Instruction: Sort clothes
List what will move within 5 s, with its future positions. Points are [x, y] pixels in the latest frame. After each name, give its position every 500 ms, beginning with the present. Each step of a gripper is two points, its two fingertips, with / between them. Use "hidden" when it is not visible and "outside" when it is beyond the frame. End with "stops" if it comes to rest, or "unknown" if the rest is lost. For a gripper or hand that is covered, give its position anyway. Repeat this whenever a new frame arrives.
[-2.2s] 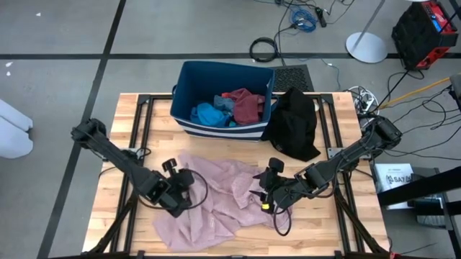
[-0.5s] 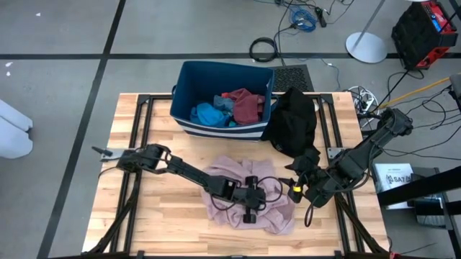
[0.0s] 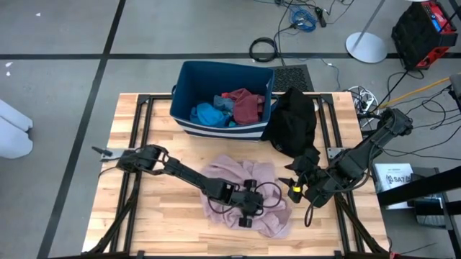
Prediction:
pink towel: [246, 196] [244, 194] [244, 194] [244, 194] [242, 195] [235, 199] [237, 197] [237, 183] [238, 166] [238, 123] [229, 85]
robot's left gripper: [261, 203]/[260, 209] [258, 190]/[258, 201] [234, 172]/[235, 184] [221, 164]/[223, 175] [214, 161]/[217, 172] [194, 148]/[200, 158] [181, 141]/[188, 150] [180, 143]/[188, 151] [190, 161]/[195, 171] [225, 187]/[224, 199] [229, 174]/[229, 184]
robot's right gripper: [280, 178]/[285, 167] [279, 177]/[285, 166] [264, 189]/[269, 178] [252, 190]/[256, 177] [253, 193]/[257, 180] [250, 199]/[254, 187] [252, 193]/[253, 192] [249, 181]/[249, 180] [255, 168]/[255, 167] [274, 124]/[274, 123] [249, 74]/[249, 72]

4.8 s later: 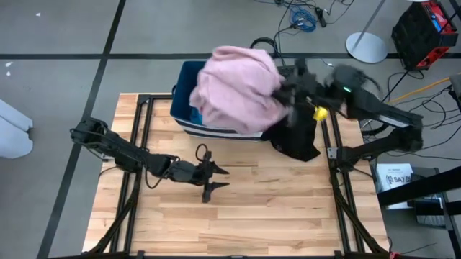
pink towel: [238, 90] [213, 75] [218, 88] [228, 99] [227, 104] [223, 108] stops
robot's left gripper: [229, 174]/[229, 184] [230, 174]/[229, 184] [230, 164]/[230, 175] stops
robot's right gripper: [263, 88]/[263, 87] [225, 66]/[226, 65] [245, 91]/[245, 90] [252, 105]/[252, 104] [236, 98]/[236, 97] [235, 108]/[235, 107] [233, 107]/[234, 101] [240, 91]/[242, 78] [275, 104]/[280, 94] [281, 129]/[288, 120] [285, 126]/[285, 126]

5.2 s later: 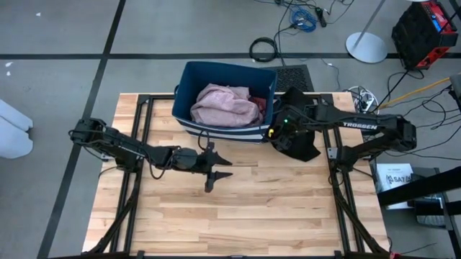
small black garment: [278, 132] [266, 159] [261, 183] [273, 183] [275, 183] [274, 183] [274, 183] [274, 183] [272, 182] [259, 178] [247, 175]
robot's left gripper: [232, 164]/[232, 174] [232, 164]/[232, 174] [231, 165]/[231, 175] [231, 165]/[231, 175] [231, 165]/[231, 175] [225, 164]/[225, 174] [211, 150]/[213, 160] [211, 150]/[213, 160] [211, 150]/[213, 160] [211, 150]/[213, 160] [215, 157]/[215, 167]
robot's right gripper: [283, 129]/[283, 129] [272, 139]/[272, 139] [269, 161]/[269, 161] [288, 169]/[289, 168] [281, 170]/[284, 161] [267, 177]/[265, 166] [259, 190]/[253, 181] [260, 188]/[253, 180] [258, 183]/[256, 180] [251, 180]/[251, 180] [249, 162]/[249, 162]

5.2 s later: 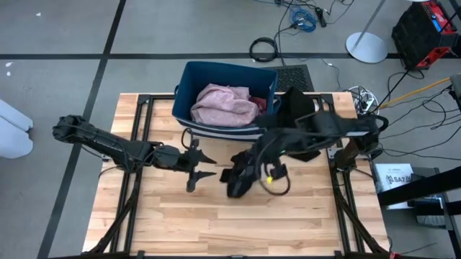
small black garment: [242, 173] [253, 159] [255, 159] [257, 156] [258, 157] [258, 157] [251, 163] [241, 171] [232, 178] [229, 183] [228, 187]
robot's left gripper: [217, 162]/[216, 173] [220, 168]/[220, 178] [230, 173]/[233, 181] [235, 174]/[239, 182] [240, 167]/[244, 175] [248, 170]/[251, 181] [250, 175]/[250, 176] [238, 171]/[238, 172] [212, 172]/[212, 173] [218, 175]/[218, 176] [225, 176]/[225, 177]
robot's right gripper: [252, 150]/[252, 150] [258, 132]/[258, 132] [260, 131]/[260, 131] [261, 131]/[261, 131] [260, 131]/[260, 131] [260, 131]/[260, 131] [260, 132]/[260, 132] [273, 124]/[273, 124] [262, 146]/[262, 146] [232, 169]/[232, 169] [225, 176]/[225, 176]

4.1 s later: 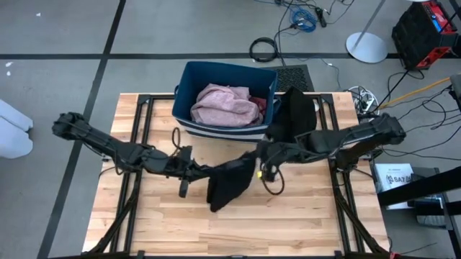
small black garment: [230, 180] [229, 184] [228, 188] [227, 190] [226, 189] [226, 189] [228, 185] [231, 181] [232, 180] [231, 190] [232, 192]
robot's left gripper: [212, 173]/[212, 174] [220, 176]/[220, 177] [225, 177]/[225, 178] [224, 179]/[224, 180] [225, 176]/[225, 177] [226, 173]/[226, 174] [222, 173]/[221, 180] [202, 146]/[204, 155] stops
robot's right gripper: [253, 153]/[253, 153] [229, 170]/[229, 170] [223, 177]/[223, 177] [224, 179]/[224, 178] [226, 186]/[225, 177] [223, 176]/[223, 169] [227, 172]/[227, 172] [235, 152]/[235, 152] [223, 199]/[223, 199] [236, 178]/[236, 178] [240, 187]/[241, 185]

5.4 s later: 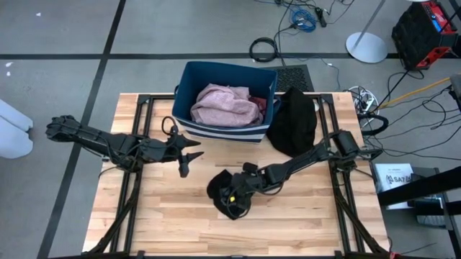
small black garment: [228, 194] [230, 192] [234, 189] [237, 160] [240, 132] [237, 78] [214, 86] [215, 99] stops
robot's left gripper: [201, 143]/[204, 152] [201, 143]/[204, 152] [201, 143]/[204, 152] [200, 144]/[203, 153] [201, 153]/[203, 161] [209, 156]/[211, 164] [212, 158]/[214, 166] stops
robot's right gripper: [236, 193]/[238, 184] [242, 189]/[243, 186] [241, 183]/[241, 182] [242, 168]/[242, 168] [255, 119]/[255, 118] [248, 63]/[248, 63] [213, 69]/[213, 69] [218, 95]/[218, 94] [221, 97]/[222, 95] [218, 88]/[221, 80] [238, 79]/[242, 71]

